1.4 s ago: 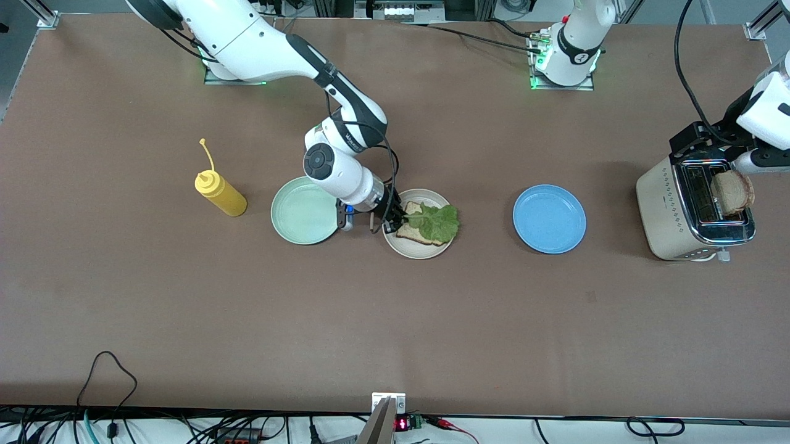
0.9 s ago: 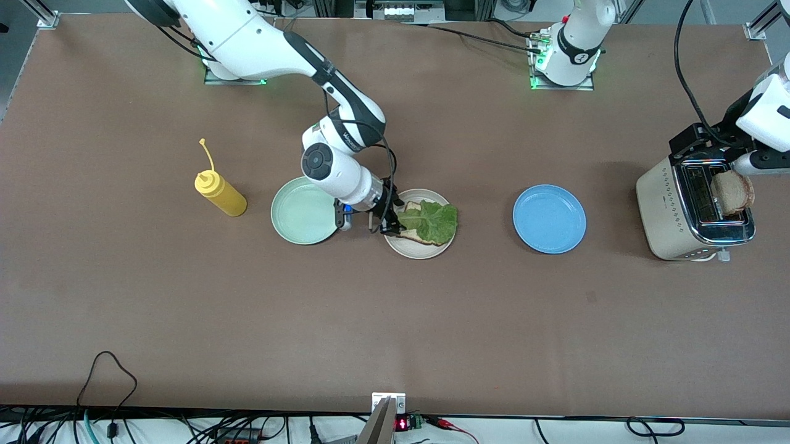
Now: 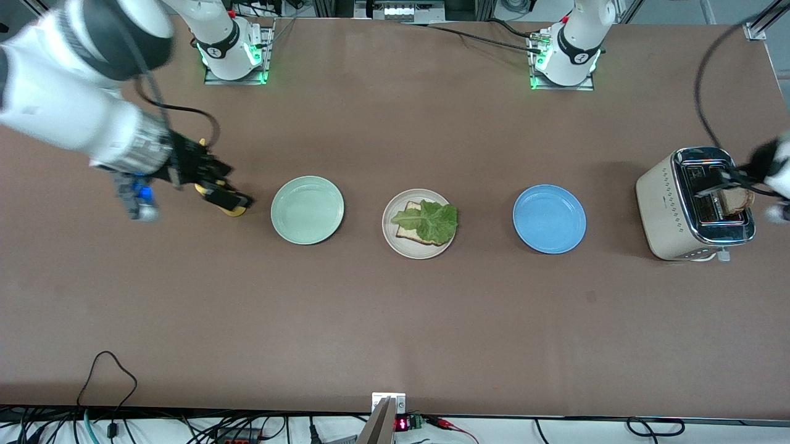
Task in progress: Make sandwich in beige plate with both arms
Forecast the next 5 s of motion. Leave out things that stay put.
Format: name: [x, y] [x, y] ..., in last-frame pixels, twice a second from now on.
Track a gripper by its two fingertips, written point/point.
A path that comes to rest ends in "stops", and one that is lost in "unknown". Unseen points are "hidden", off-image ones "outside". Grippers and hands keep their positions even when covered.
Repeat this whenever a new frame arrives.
slice of toast: [729, 192] [729, 192] [729, 192] [729, 192] [729, 192] [729, 189] [739, 171] [655, 174] [536, 188] [470, 200] [423, 211]
robot's left gripper: [691, 190]/[736, 184] [755, 202]/outside [741, 204]/[772, 200] [730, 199]/[757, 195] [727, 196]/[744, 194] [732, 192]/[736, 192] [767, 166]/[770, 166] [690, 162]/[694, 163] [543, 178]/[546, 180] [456, 201]/[459, 202] [435, 210]/[437, 210]
robot's right gripper: [235, 174]/[254, 203] [98, 155]/[131, 172] [40, 144]/[85, 152] [48, 161]/[94, 162] [87, 190]/[130, 188] [80, 185]/[123, 183] [64, 172]/[110, 171] [61, 168]/[107, 165] [46, 179]/[92, 164] [44, 179]/[91, 166] [67, 168]/[106, 180]

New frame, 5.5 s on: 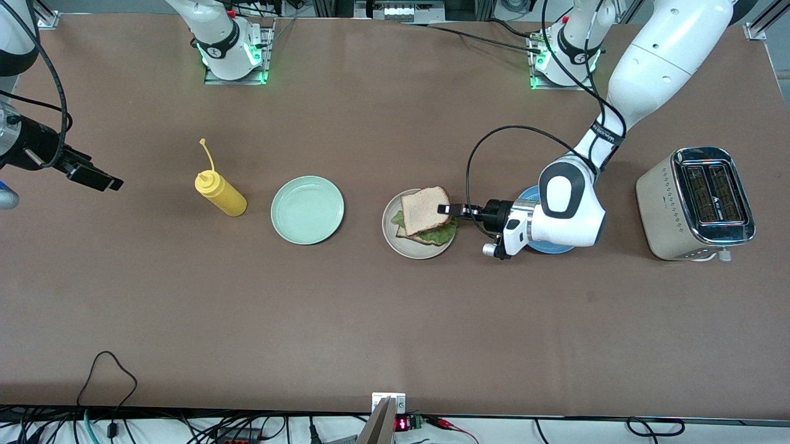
robot's left gripper: [437, 209]/[438, 210] [439, 212]/[440, 213] [438, 213]/[439, 214] [433, 218]/[438, 223] [440, 223]/[451, 234] [459, 219]/[471, 233] [525, 203]/[544, 217] [591, 198]/[623, 215] [634, 205]/[677, 205] [678, 179]/[727, 176] [671, 164]/[718, 162]
robot's right gripper: [89, 163]/[118, 185] [89, 160]/[124, 176] [78, 161]/[119, 168] [69, 162]/[112, 167] [64, 162]/[108, 167] [70, 162]/[114, 166] [73, 162]/[116, 166] [96, 165]/[105, 166] [98, 166]/[103, 166] [83, 164]/[113, 167] [63, 167]/[109, 171]

